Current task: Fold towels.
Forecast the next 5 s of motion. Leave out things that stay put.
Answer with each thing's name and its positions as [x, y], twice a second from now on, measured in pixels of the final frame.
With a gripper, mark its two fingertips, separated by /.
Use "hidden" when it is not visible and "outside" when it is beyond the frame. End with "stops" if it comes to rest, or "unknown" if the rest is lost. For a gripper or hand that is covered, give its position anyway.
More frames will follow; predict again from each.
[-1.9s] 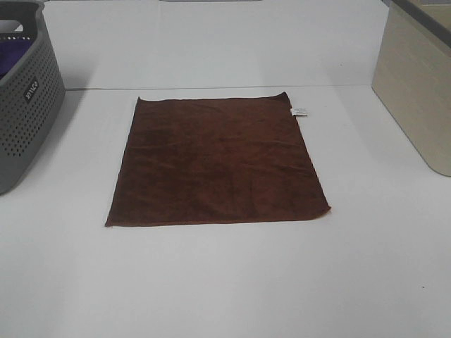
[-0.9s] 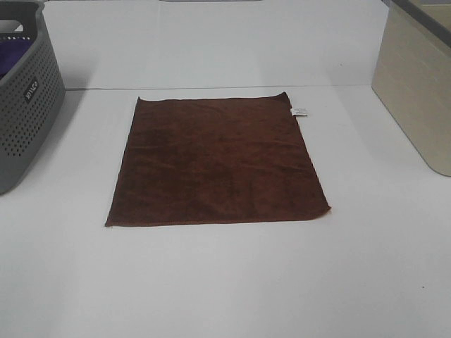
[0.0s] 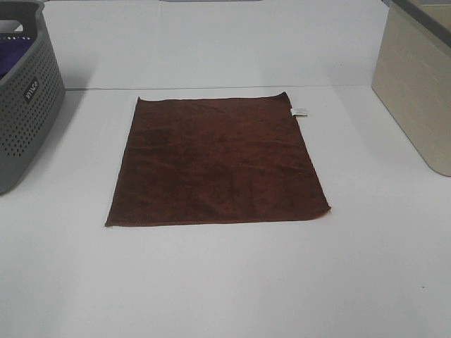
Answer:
left gripper: outside outside outside outside outside outside outside outside [61, 165]/[50, 176] [109, 178]/[74, 189] [130, 180]/[95, 201]
right gripper: outside outside outside outside outside outside outside outside [401, 156]/[411, 170] [351, 157]/[383, 173] [326, 174]/[359, 194]

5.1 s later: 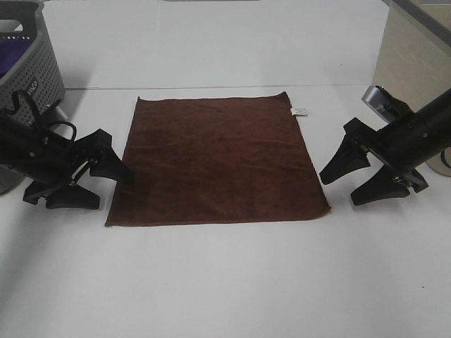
brown towel: [217, 163] [217, 163] [217, 160] [218, 166] [220, 204] [220, 193] [219, 174] [221, 163] [226, 163] [228, 166] [228, 168]
left gripper: [133, 179]/[99, 204] [148, 178]/[115, 205] [153, 201]/[142, 209] [142, 220]/[133, 226] [129, 265]/[116, 274] [134, 223]/[123, 230] [142, 166]/[134, 171] [148, 137]/[134, 143] [153, 141]/[121, 152] [155, 143]/[115, 155] [156, 142]/[115, 154]
right gripper: [322, 180]/[353, 201] [306, 177]/[333, 201] [291, 197]/[302, 204] [296, 205]/[305, 209] [314, 257]/[325, 262] [306, 216]/[316, 221] [294, 161]/[302, 165] [284, 132]/[298, 139] [277, 132]/[307, 148] [274, 138]/[311, 158] [286, 139]/[327, 156]

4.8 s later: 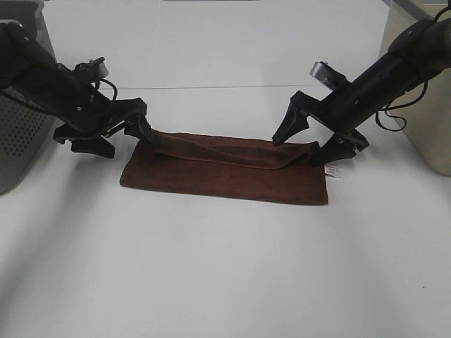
brown towel: [228, 168] [228, 168] [228, 168] [229, 168] [188, 155] [202, 157] [225, 161] [228, 162] [228, 162] [236, 161] [240, 161]
left gripper: [156, 144]/[114, 154] [157, 139]/[117, 153] [168, 144]/[136, 153] [158, 148]/[152, 152] [129, 112]/[124, 114] [192, 115]/[176, 121] [268, 126]/[240, 135] [222, 98]/[182, 106] [181, 90]/[137, 95] [173, 93]/[128, 98] [154, 92]/[106, 93]
right gripper: [274, 143]/[311, 163] [304, 134]/[350, 146] [316, 135]/[364, 144] [317, 135]/[366, 144] [318, 135]/[367, 144] [318, 135]/[367, 144] [318, 135]/[367, 144] [278, 96]/[316, 122] [229, 107]/[258, 139] [244, 118]/[271, 148] [275, 94]/[308, 119]

